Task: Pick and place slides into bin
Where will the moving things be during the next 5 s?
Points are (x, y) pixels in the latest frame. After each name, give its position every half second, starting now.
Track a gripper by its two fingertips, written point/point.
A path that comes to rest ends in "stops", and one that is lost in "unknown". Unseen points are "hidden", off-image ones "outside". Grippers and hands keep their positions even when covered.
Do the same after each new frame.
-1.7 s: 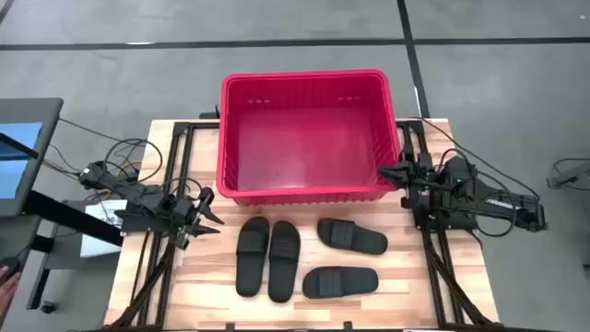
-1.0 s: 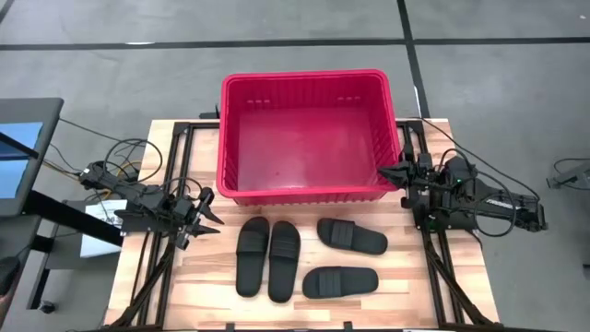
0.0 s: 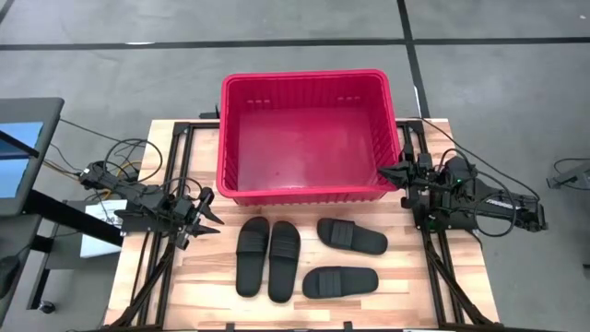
robot's left gripper: (223, 225)/(219, 231) (223, 225)/(219, 231) (223, 225)/(219, 231) (223, 223)/(220, 229) (225, 212)/(222, 213) (204, 199)/(201, 199) (208, 284)/(205, 286) (216, 287)/(215, 291) (221, 301)/(220, 304) (223, 299)/(219, 308) (237, 279)/(232, 291)

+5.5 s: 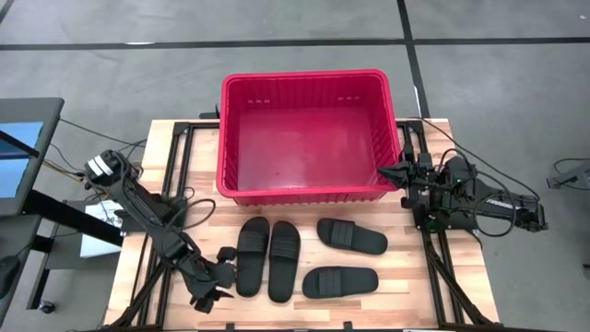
black slide sandal: (252, 256) (252, 256) (252, 256) (252, 256) (250, 267) (248, 277) (244, 292) (251, 299) (258, 257) (257, 188) (255, 130)
robot's left gripper: (239, 286)/(234, 298) (246, 288)/(242, 300) (252, 287)/(248, 298) (251, 284)/(250, 293) (261, 296)/(261, 296) (253, 319)/(253, 319) (245, 330)/(245, 330) outside (257, 315)/(257, 315) (264, 233)/(264, 233) (257, 165)/(257, 165)

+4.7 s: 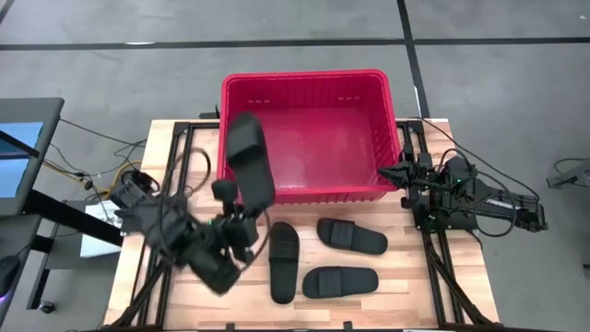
black slide sandal: (250, 162) (259, 109) (268, 117) (261, 128) (256, 134) (255, 138) (257, 143) stops
robot's left gripper: (263, 206)/(263, 206) (262, 147)/(262, 147) (270, 140)/(270, 140) (265, 143)/(265, 143) (261, 151)/(261, 151) (260, 158)/(260, 159) (260, 157)/(260, 160) (259, 150)/(259, 155) (254, 121)/(255, 126) (231, 132)/(231, 137) (246, 177)/(244, 182)

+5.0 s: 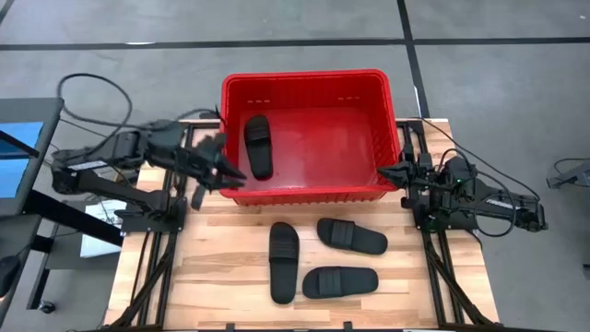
robot's left gripper: (246, 177)/(244, 182) (263, 219)/(261, 224) (261, 235)/(260, 241) (277, 272)/(276, 278) (283, 286)/(282, 292) (282, 295)/(281, 301) (282, 305)/(280, 314) (283, 301)/(280, 313) (279, 294)/(276, 305) stops

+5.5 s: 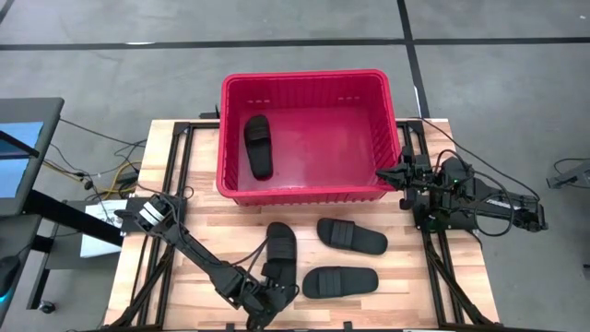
black slide sandal: (282, 263) (283, 264) (284, 266) (285, 253) (288, 230) (291, 200) (298, 162) (301, 142) (293, 139) (288, 140) (286, 142)
robot's left gripper: (279, 298)/(279, 299) (279, 300)/(279, 300) (279, 301)/(279, 301) (289, 296)/(289, 297) (288, 275)/(288, 275) (290, 235)/(290, 235) (300, 195)/(300, 195) (300, 158)/(300, 158) (290, 156)/(290, 156) (286, 155)/(286, 155) (283, 162)/(283, 162)

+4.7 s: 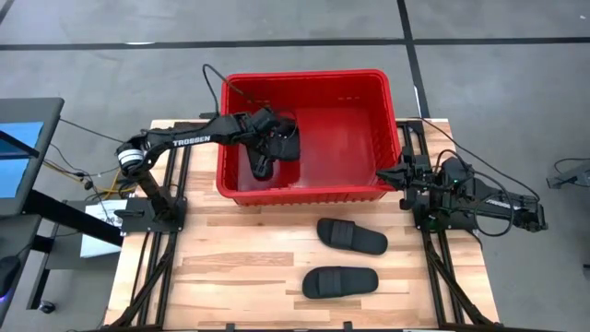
robot's left gripper: (286, 157)/(286, 157) (281, 166)/(281, 166) (281, 165)/(280, 169) (281, 163)/(279, 171) (286, 143)/(285, 151) (260, 114)/(259, 125) (226, 148)/(224, 160) (205, 158)/(203, 169) (210, 150)/(212, 159) (214, 154)/(217, 162) (222, 176)/(221, 185)

